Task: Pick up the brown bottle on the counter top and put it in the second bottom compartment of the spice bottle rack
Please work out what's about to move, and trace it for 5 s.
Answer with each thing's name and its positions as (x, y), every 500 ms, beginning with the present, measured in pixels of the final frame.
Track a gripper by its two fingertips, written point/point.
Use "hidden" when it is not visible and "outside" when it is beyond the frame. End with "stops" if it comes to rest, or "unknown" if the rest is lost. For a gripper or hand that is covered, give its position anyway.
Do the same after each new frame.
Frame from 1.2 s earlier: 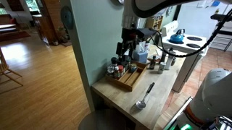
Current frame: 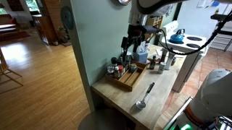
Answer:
brown bottle with black cap: (153, 63) (153, 63) (153, 63) (153, 63) (153, 63) (153, 63) (153, 63) (153, 63) (153, 62) (153, 59) (150, 58)
gripper: (134, 52)/(125, 55) (147, 53)/(139, 55) (157, 58)/(149, 58) (156, 57)/(148, 58) (156, 57)/(148, 58) (158, 57)/(149, 58) (158, 58)/(150, 58) (155, 59)/(152, 60) (155, 59)/(152, 59) (157, 55)/(154, 55) (154, 52)/(151, 52)

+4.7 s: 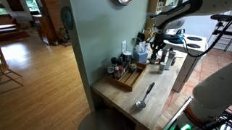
brown bottle with black cap: (153, 58) (147, 59) (140, 60) (137, 62) (134, 65) (132, 67) (130, 67) stops
gripper: (157, 53)/(153, 53) (150, 52)/(147, 53) (142, 56)/(139, 56) (140, 56)/(138, 57) (135, 60)/(133, 61) (133, 62)/(131, 63) (131, 62)/(129, 63) (132, 63)/(130, 64) (132, 63)/(130, 64) (132, 63)/(130, 64) (133, 61)/(129, 64)

